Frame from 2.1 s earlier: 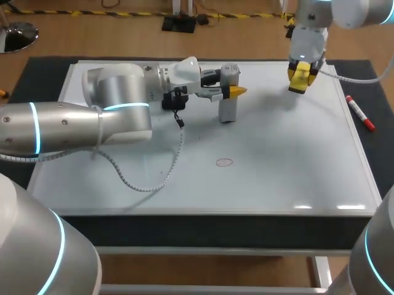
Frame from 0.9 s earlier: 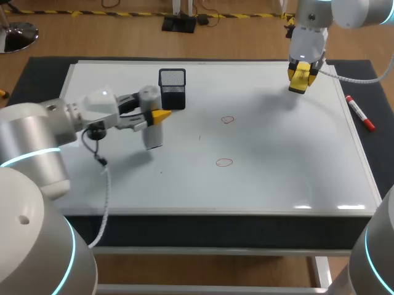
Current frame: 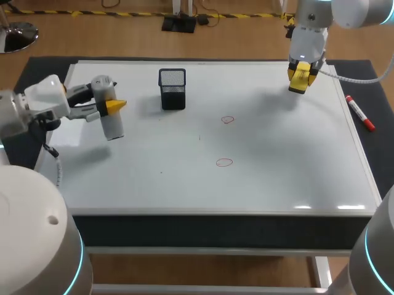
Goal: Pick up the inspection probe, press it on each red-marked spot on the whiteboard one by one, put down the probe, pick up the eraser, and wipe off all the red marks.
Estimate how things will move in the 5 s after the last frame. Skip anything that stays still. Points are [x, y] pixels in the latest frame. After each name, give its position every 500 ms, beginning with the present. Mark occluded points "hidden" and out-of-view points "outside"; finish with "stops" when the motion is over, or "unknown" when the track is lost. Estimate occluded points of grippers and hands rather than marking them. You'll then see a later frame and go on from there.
yellow whiteboard eraser: [300, 77] [300, 77] [263, 93] [234, 108] [225, 116] [226, 118] [232, 117] [242, 114] [254, 106] [272, 90] [289, 75]
robot's right gripper: [302, 80] [301, 80] [263, 92] [233, 109] [223, 116] [224, 118] [231, 119] [243, 115] [253, 103] [275, 86] [290, 77]

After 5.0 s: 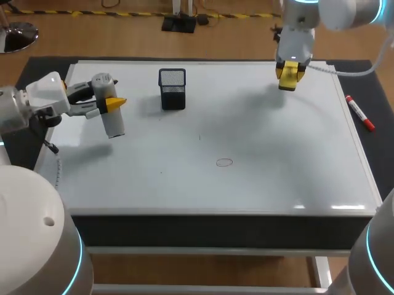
grey cylindrical inspection probe: [108, 106] [127, 109] [145, 112] [172, 115] [201, 119] [211, 126] [220, 133] [224, 136] [223, 137] [217, 132] [207, 124]
robot's left gripper: [115, 90] [115, 90] [137, 95] [185, 102] [219, 107] [235, 117] [235, 122] [235, 124] [234, 125] [234, 125] [228, 118]

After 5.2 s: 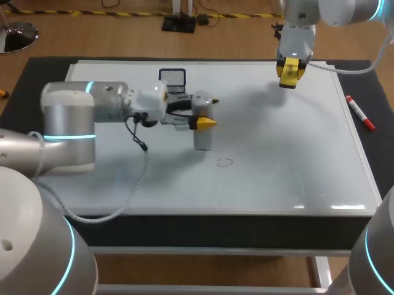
grey cylindrical inspection probe: [203, 121] [168, 116] [137, 115] [133, 115] [129, 114] stops
yellow whiteboard eraser: [289, 73] [289, 73] [289, 73] [277, 86] [264, 99] [249, 116] [231, 137] [218, 155] [226, 154] [234, 153] [239, 153]
robot's left gripper: [214, 110] [178, 103] [145, 101] [134, 100] stops
robot's right gripper: [290, 75] [290, 75] [290, 75] [290, 75] [268, 89] [245, 120] [221, 148] [217, 157] [221, 158] [228, 156] [244, 153]

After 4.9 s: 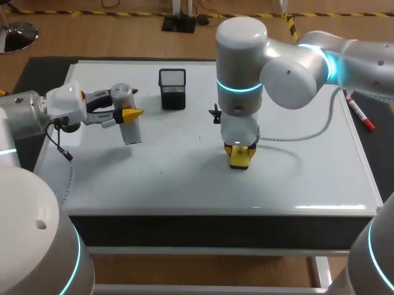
yellow whiteboard eraser: [240, 152] [232, 157] [224, 162] [223, 165] [236, 158] [244, 150] [246, 141] [241, 118] [242, 96] [244, 90] [246, 88]
robot's right gripper: [241, 154] [236, 147] [222, 160] [222, 167] [237, 161] [247, 147] [248, 145] [242, 118] [242, 94] [249, 85] [248, 89]

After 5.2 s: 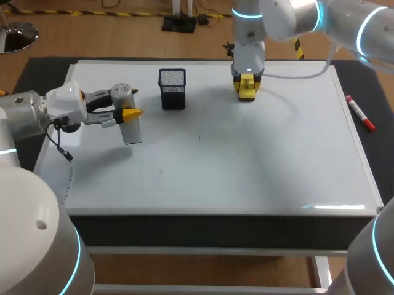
grey cylindrical inspection probe: [127, 114] [127, 114] [127, 114] [127, 114] [127, 114] [127, 110] [130, 88] [147, 63] [161, 44] [165, 48] [169, 55]
robot's left gripper: [134, 99] [134, 99] [134, 99] [134, 99] [134, 99] [134, 99] [136, 70] [152, 36] [170, 26] [175, 31] [176, 39]
robot's right gripper: [248, 88] [250, 85] [267, 72] [287, 65] [300, 48] [303, 51] stops

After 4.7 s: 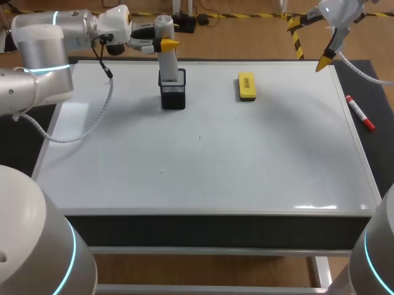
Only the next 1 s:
grey cylindrical inspection probe: [167, 49] [170, 59] [172, 68]
robot's left gripper: [175, 34] [178, 44] [181, 54]

